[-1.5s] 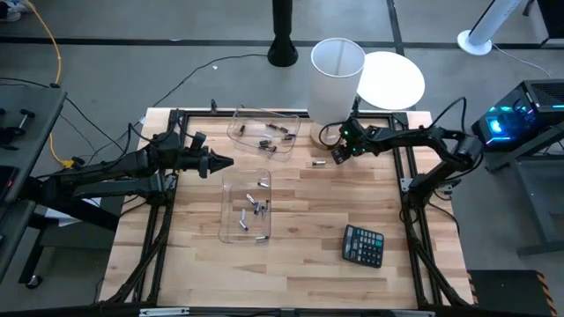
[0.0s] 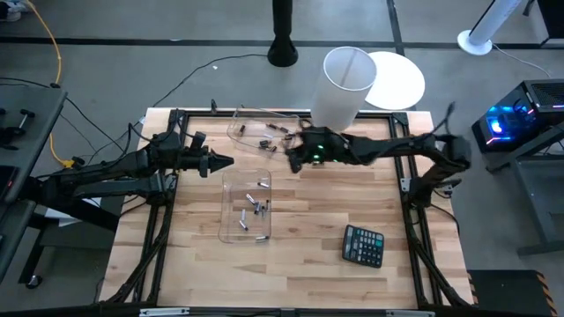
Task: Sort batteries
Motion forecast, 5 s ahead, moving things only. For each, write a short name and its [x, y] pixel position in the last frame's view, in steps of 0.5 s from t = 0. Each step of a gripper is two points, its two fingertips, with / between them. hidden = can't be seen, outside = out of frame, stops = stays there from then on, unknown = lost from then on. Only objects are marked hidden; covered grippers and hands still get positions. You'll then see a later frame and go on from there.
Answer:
silver battery: [319, 163] hidden hidden hidden hidden hidden hidden [263, 186] [258, 189] stops
robot's left gripper: [233, 161]/[233, 162] [233, 160]/[233, 162] [233, 160]/[233, 162] [233, 160]/[233, 162] [233, 160]/[233, 162] [233, 161]/[233, 162] [233, 159]/[233, 161] [234, 159]/[235, 161] [234, 163]/[234, 165] [217, 160]/[216, 162] [217, 174]/[217, 174]
robot's right gripper: [288, 153]/[289, 152] [262, 198]/[263, 194] [306, 189]/[309, 177] [318, 166]/[322, 156] [316, 169]/[320, 159] [312, 179]/[313, 178] [291, 198]/[291, 197] [269, 191]/[269, 190] [262, 192]/[264, 180] [280, 164]/[283, 153] [304, 159]/[304, 158]

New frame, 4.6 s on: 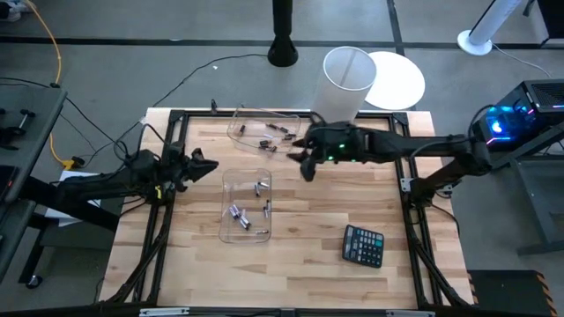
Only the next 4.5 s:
robot's left gripper: [218, 164]/[217, 166] [217, 174]/[217, 174] [216, 167]/[216, 167] [216, 168]/[216, 168] [217, 168]/[217, 168] [221, 177]/[221, 177] stops
robot's right gripper: [286, 156]/[290, 146] [310, 165]/[310, 165] [319, 187]/[319, 187] [337, 173]/[337, 173] [341, 187]/[341, 187] [348, 183]/[348, 183] [357, 172]/[357, 172] stops

